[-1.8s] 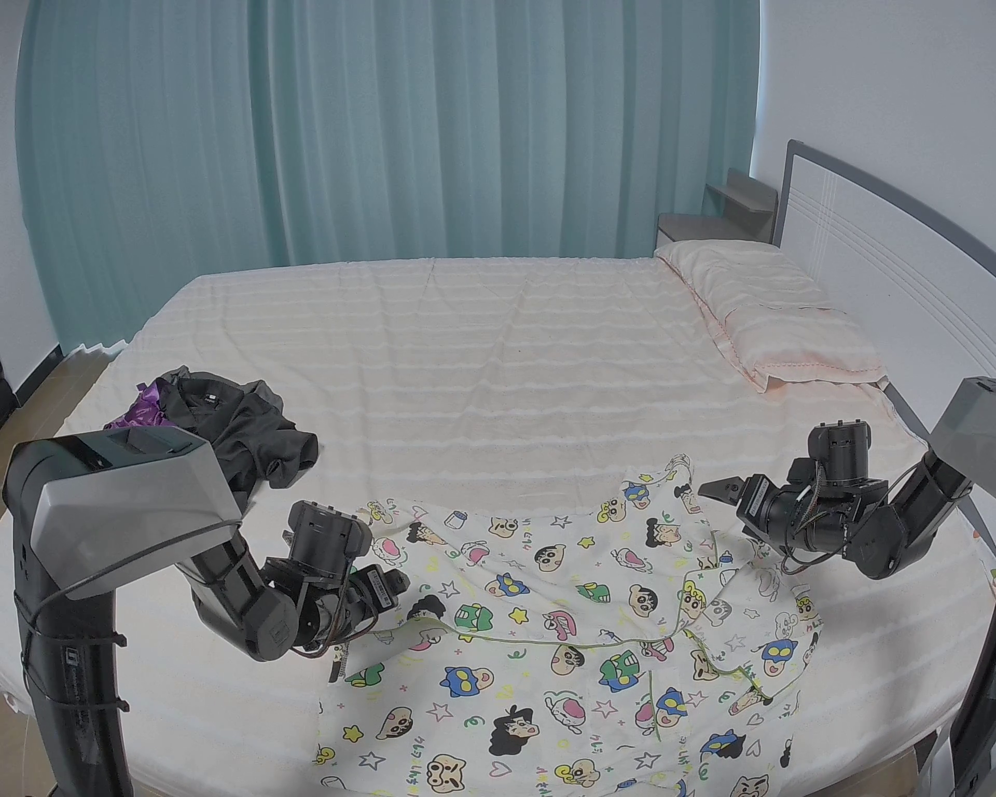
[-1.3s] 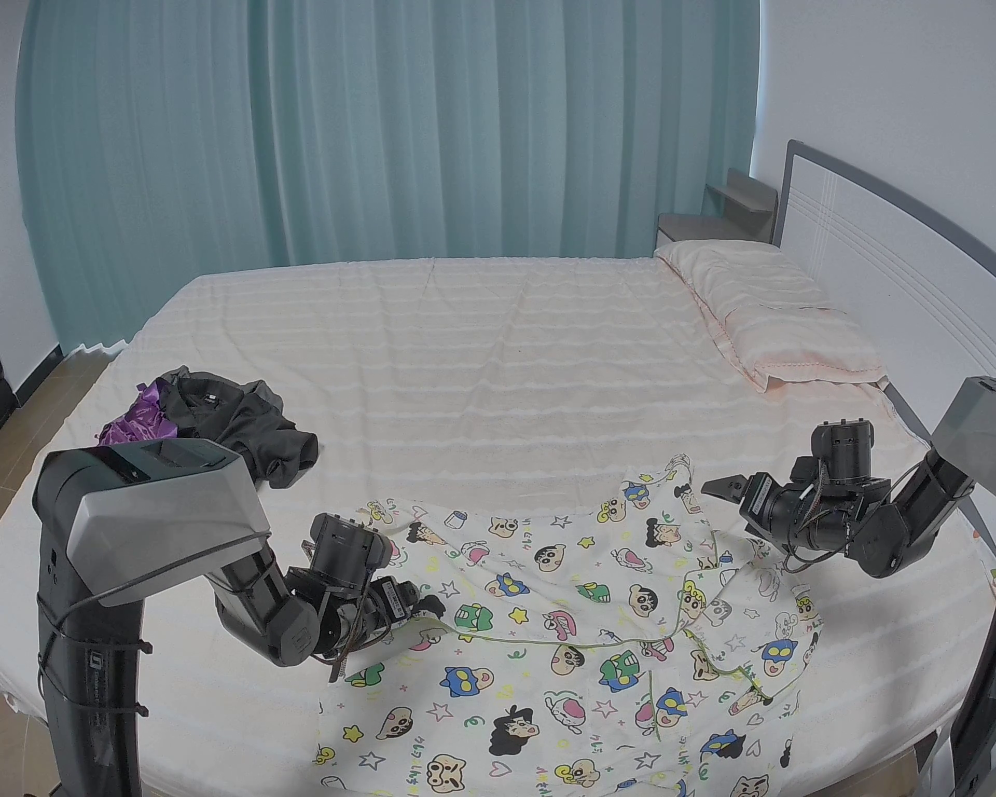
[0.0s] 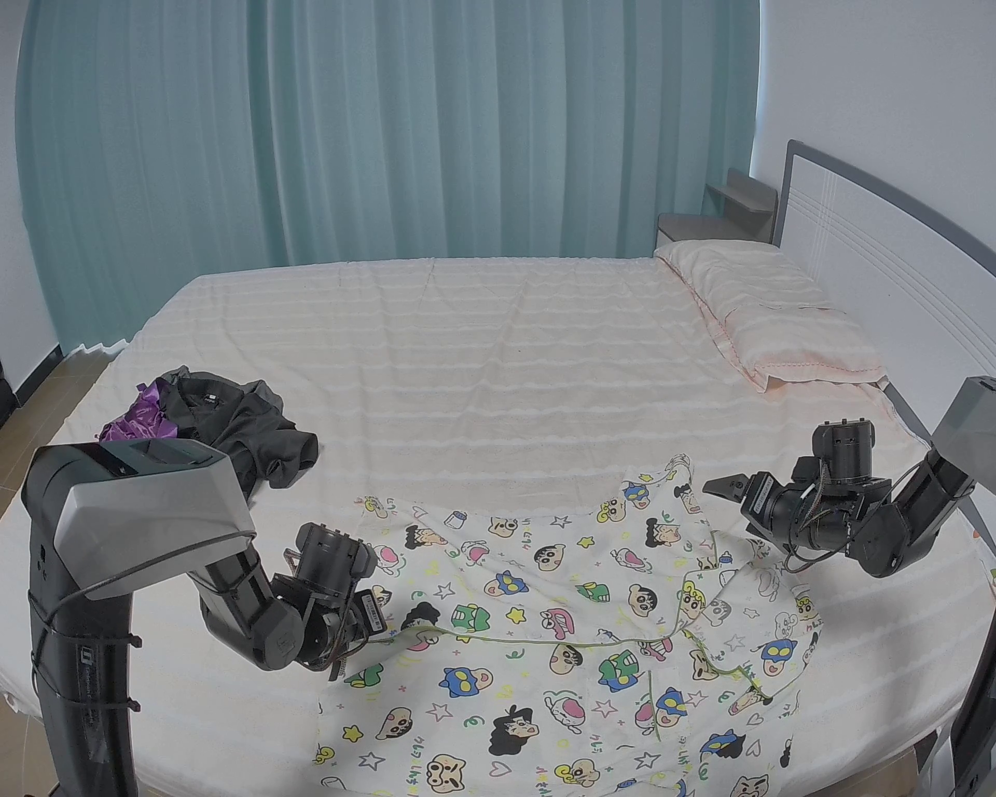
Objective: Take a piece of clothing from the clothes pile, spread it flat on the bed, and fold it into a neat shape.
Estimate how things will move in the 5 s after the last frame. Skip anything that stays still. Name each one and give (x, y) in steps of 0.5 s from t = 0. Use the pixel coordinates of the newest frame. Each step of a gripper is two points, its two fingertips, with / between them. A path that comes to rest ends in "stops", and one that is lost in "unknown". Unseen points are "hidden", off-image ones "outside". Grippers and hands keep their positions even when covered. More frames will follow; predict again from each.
robot's left gripper: (346, 616)/(350, 615) (332, 615)/(337, 614) (294, 625)/(360, 600) (313, 686)/(387, 665) (301, 675)/(371, 650) (299, 690)/(372, 673) (333, 717)/(414, 712) (339, 718)/(420, 709) (352, 714)/(425, 686) (378, 712)/(435, 687) (389, 686)/(392, 685)

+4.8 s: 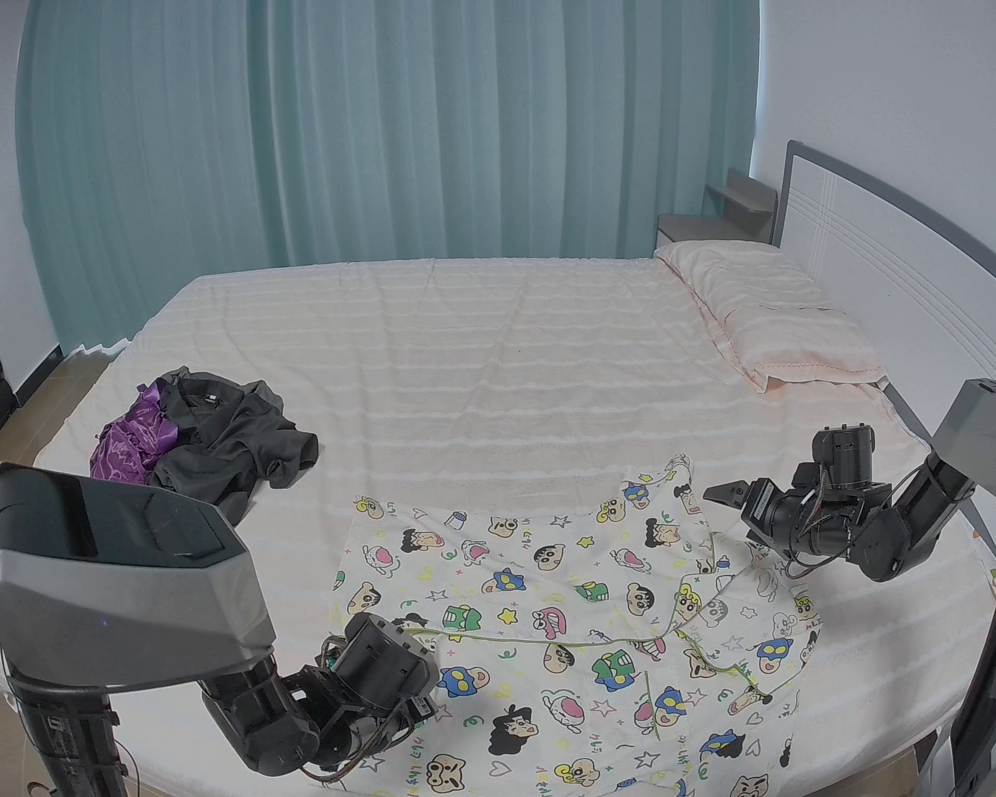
cartoon print pajama shirt: (566, 646) (566, 646) (565, 646) (565, 646) (565, 646) (565, 610) (563, 567) (563, 560) (563, 560) (563, 556) (566, 551)
robot's left gripper: (400, 701)/(404, 699) (358, 670)/(362, 669) (331, 634)/(335, 633) (281, 649)/(348, 629) (301, 671)/(369, 644) (311, 709)/(381, 684) (324, 713)/(391, 685) (336, 687)/(400, 655) (338, 669)/(391, 641) (350, 629)/(353, 627) (332, 599)/(334, 597)
robot's right gripper: (707, 495)/(749, 533) (707, 496)/(748, 534) (707, 496)/(748, 534) (709, 498)/(751, 535) (732, 549)/(779, 578) (750, 607)/(801, 618) (748, 617)/(799, 627) (746, 605)/(796, 615) (743, 608)/(793, 617) (740, 609)/(790, 619) (734, 593)/(784, 605)

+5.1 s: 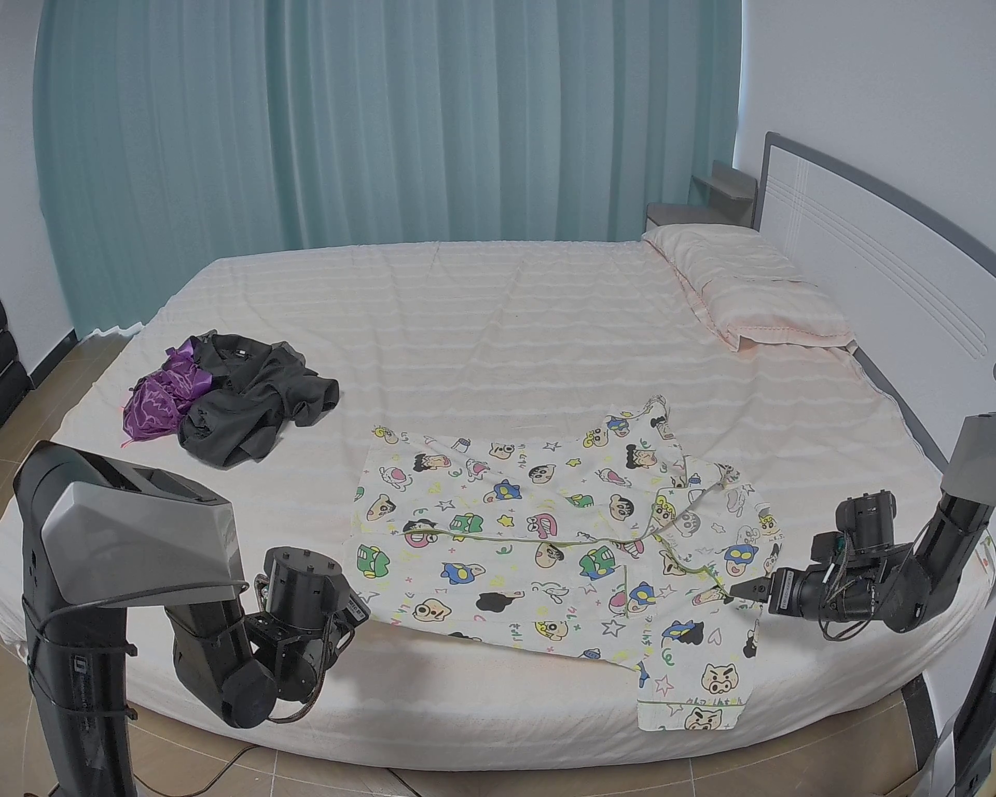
robot's left gripper: (331, 597)/(334, 596) (331, 598)/(334, 596) (332, 601)/(335, 599) (334, 598)/(336, 596) (336, 600)/(339, 599) (336, 602)/(339, 601) (336, 604)/(339, 602) (338, 603)/(340, 601) (337, 605)/(340, 603) (338, 609)/(341, 607) (339, 628)/(342, 627)
robot's right gripper: (732, 591)/(783, 601) (716, 600)/(768, 601) (714, 614)/(741, 610) (739, 548)/(742, 549) (730, 558)/(781, 564) (733, 613)/(783, 613) (703, 644)/(760, 633) (691, 656)/(749, 642) (714, 653)/(722, 651) (732, 658)/(734, 657) (762, 675)/(765, 675)

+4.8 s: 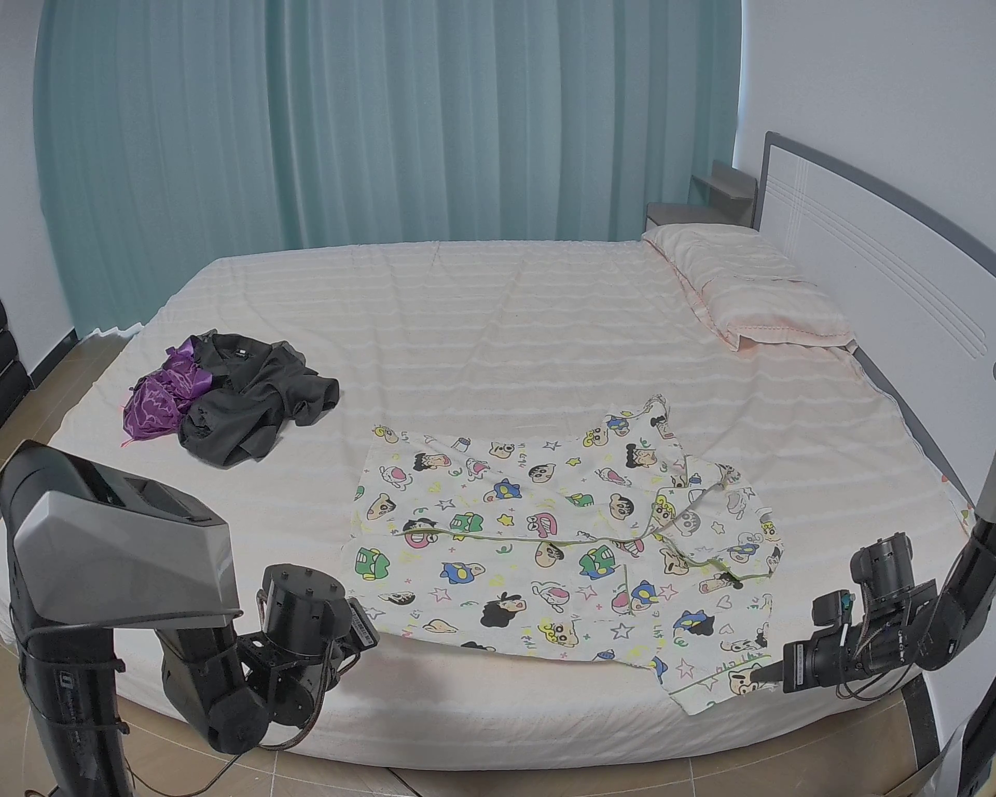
cartoon print pajama shirt: (568, 551) (560, 559) (560, 567) (560, 567) (560, 567) (560, 567) (560, 567) (560, 570) (558, 578) (556, 587) (556, 570)
robot's left gripper: (339, 610)/(342, 609) (329, 650)/(332, 650) (321, 670)/(325, 669) (302, 676)/(368, 676) (309, 668)/(381, 671) (323, 660)/(393, 661) (355, 663)/(358, 663) (341, 671)/(344, 671) (327, 692)/(330, 693) (325, 686)/(329, 686) (322, 625)/(325, 625)
robot's right gripper: (753, 675)/(755, 675) (768, 686)/(771, 685) (774, 702)/(777, 701) (776, 695)/(778, 694) (773, 689)/(776, 688) (774, 685)/(776, 684) (774, 688)/(777, 688) (780, 714)/(782, 713) (786, 738)/(789, 737) (789, 724)/(792, 723) (783, 638)/(786, 638)

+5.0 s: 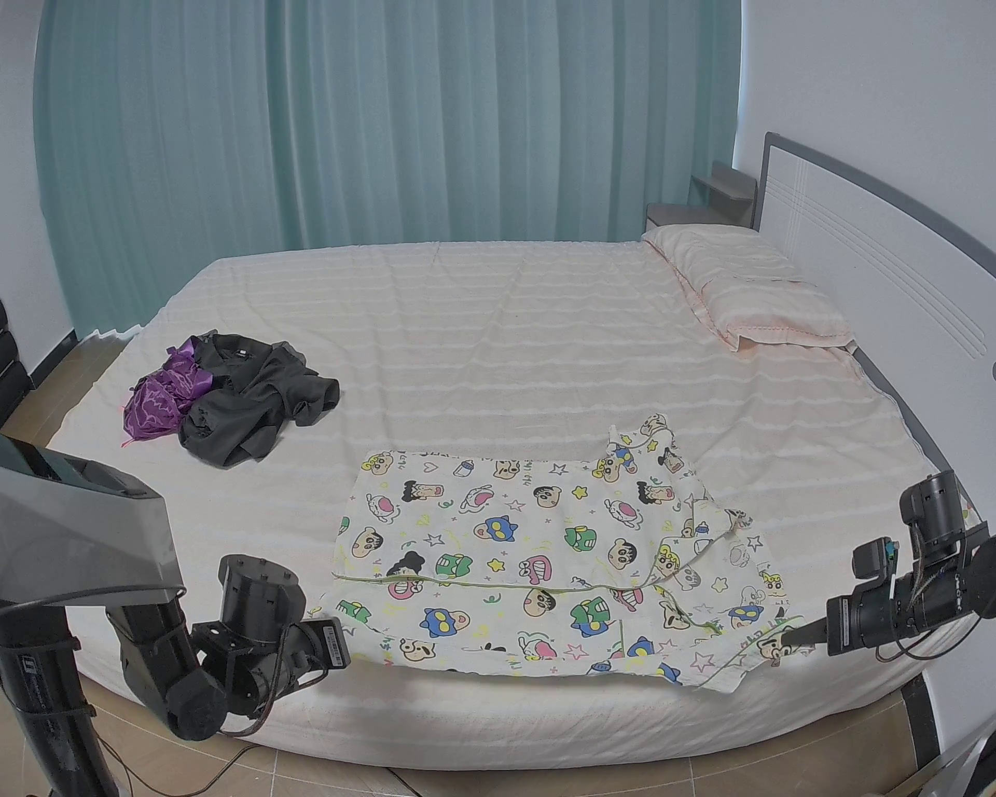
robot's left gripper: (322, 625)/(325, 625) (328, 609)/(332, 608) (320, 622)/(324, 621) (318, 667)/(322, 667) (333, 611)/(336, 610) (353, 564)/(356, 562) (366, 560)/(370, 558) (334, 575)/(393, 536) (314, 603)/(375, 552) (319, 625)/(378, 566) (321, 626)/(381, 567)
robot's right gripper: (783, 638)/(786, 638) (774, 601)/(777, 601) (795, 584)/(797, 584) (805, 611)/(807, 611) (797, 574)/(800, 574) (777, 541)/(780, 542) (765, 530)/(768, 531) (738, 530)/(783, 560) (715, 524)/(759, 563) (703, 557)/(752, 590) (702, 560)/(742, 586)

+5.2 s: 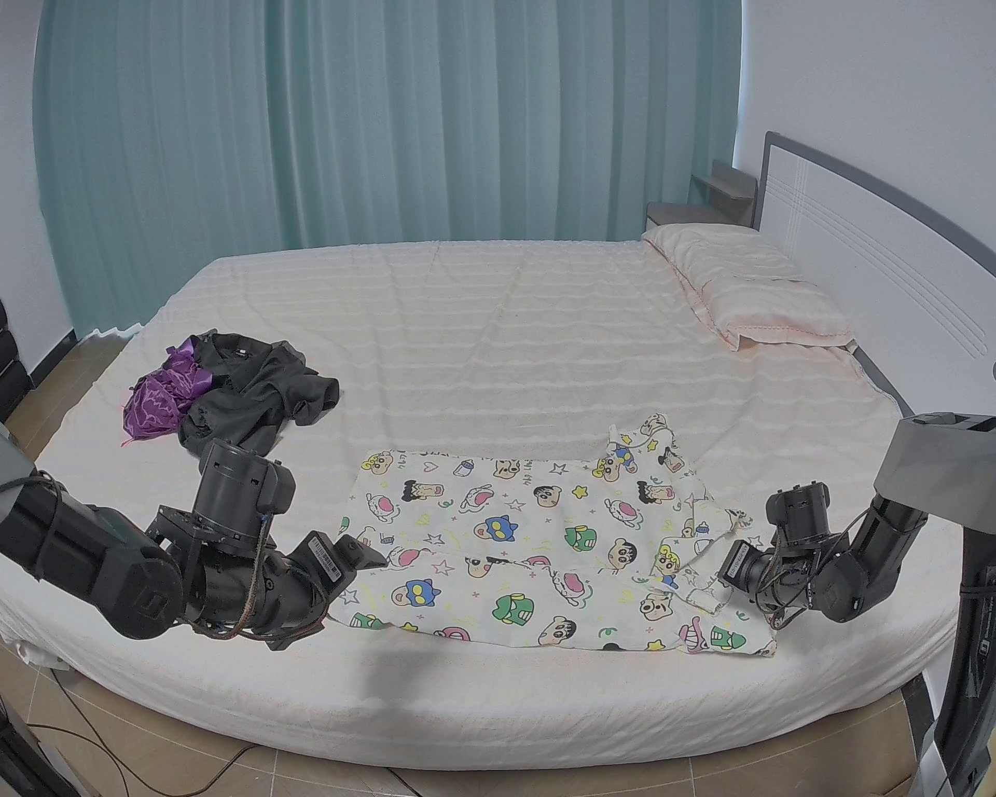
cartoon print pajama shirt: (556, 553) (556, 553) (556, 553) (556, 553) (556, 553) (556, 553) (556, 553) (556, 565) (558, 597) (559, 618) (559, 620)
robot's left gripper: (322, 624)/(382, 565) (323, 618)/(382, 558) (322, 619)/(381, 559) (322, 619)/(381, 559) (322, 619)/(381, 559) (322, 613)/(381, 552) (323, 615)/(382, 554) (328, 609)/(385, 548) (335, 624)/(394, 567) (313, 624)/(388, 609) (329, 636)/(399, 626)
robot's right gripper: (724, 573)/(731, 578) (736, 578)/(738, 579) (734, 597)/(737, 599) (710, 610)/(768, 639) (667, 566)/(726, 598) (574, 579)/(642, 602) (567, 571)/(633, 596) (594, 541)/(655, 573) (602, 548)/(663, 580) (601, 558)/(663, 588) (598, 571)/(661, 598)

